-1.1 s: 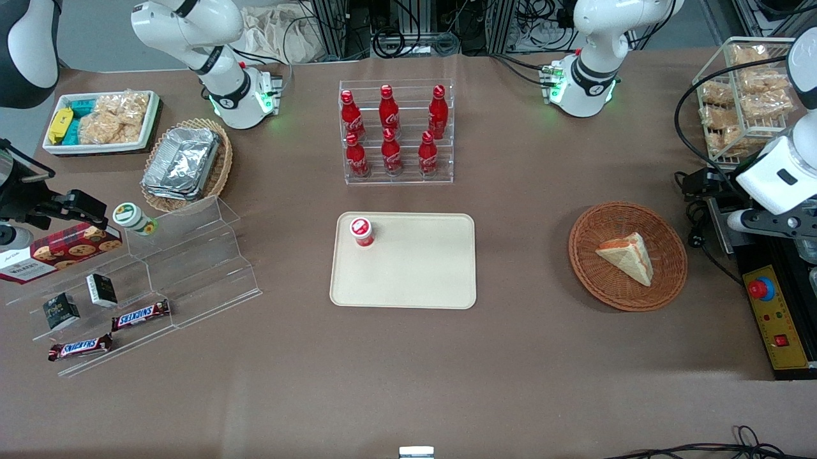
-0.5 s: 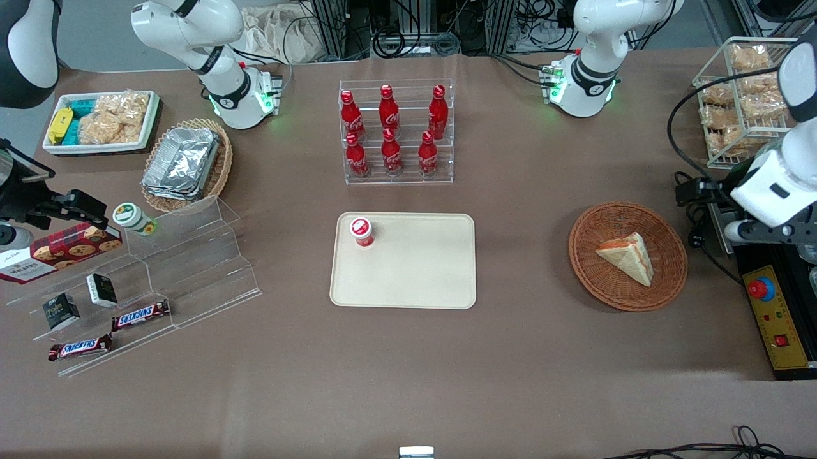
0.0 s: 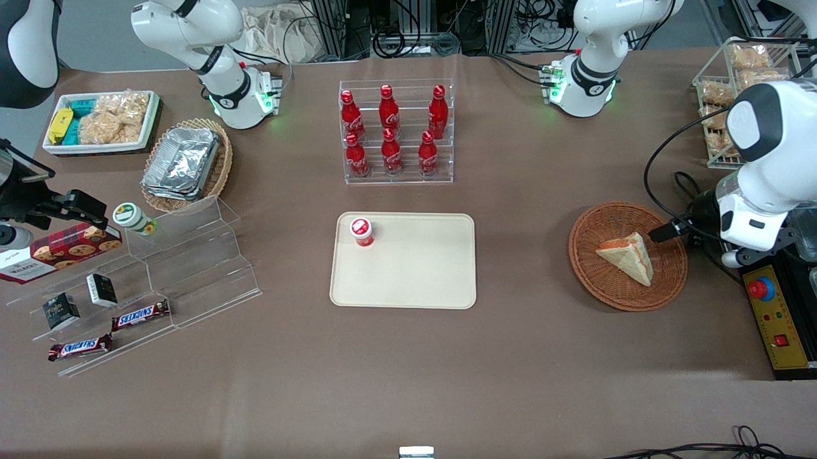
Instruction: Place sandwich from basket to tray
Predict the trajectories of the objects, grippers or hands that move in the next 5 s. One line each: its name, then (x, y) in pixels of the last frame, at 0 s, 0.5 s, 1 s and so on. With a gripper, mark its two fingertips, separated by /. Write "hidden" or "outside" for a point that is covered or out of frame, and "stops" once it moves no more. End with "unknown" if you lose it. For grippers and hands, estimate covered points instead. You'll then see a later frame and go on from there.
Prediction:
triangular sandwich: (628, 258) (628, 258) (628, 258) (628, 258) (629, 262) (636, 265) (629, 265) (583, 266) (526, 272) (468, 278) hidden
gripper: (656, 245)/(689, 228) (642, 264)/(657, 235) (641, 266)/(654, 235) (636, 261)/(648, 230) (625, 258)/(631, 246) (635, 262)/(638, 254) (646, 256)/(651, 251) (586, 253)/(593, 251) (531, 250)/(538, 248) (466, 256)/(473, 256) (449, 263)/(455, 262)

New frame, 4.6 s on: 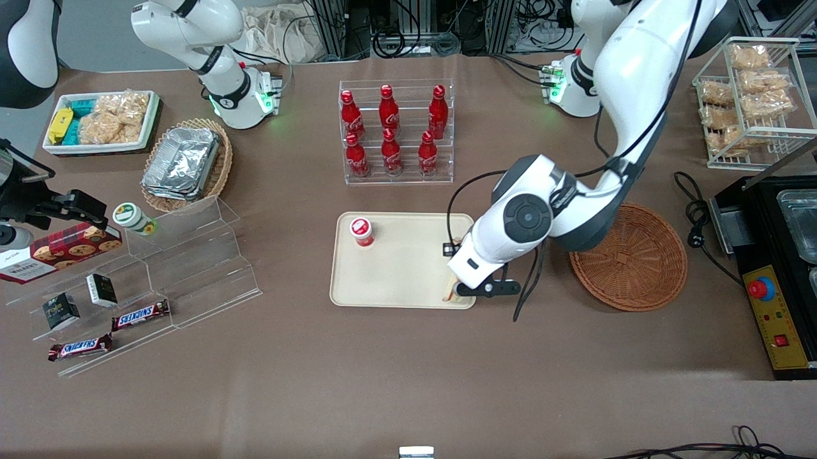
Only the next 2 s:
gripper: (461, 260)/(467, 260) (448, 263)/(455, 262) (438, 265)/(467, 260) (469, 263)/(509, 256) (573, 245)/(620, 246)

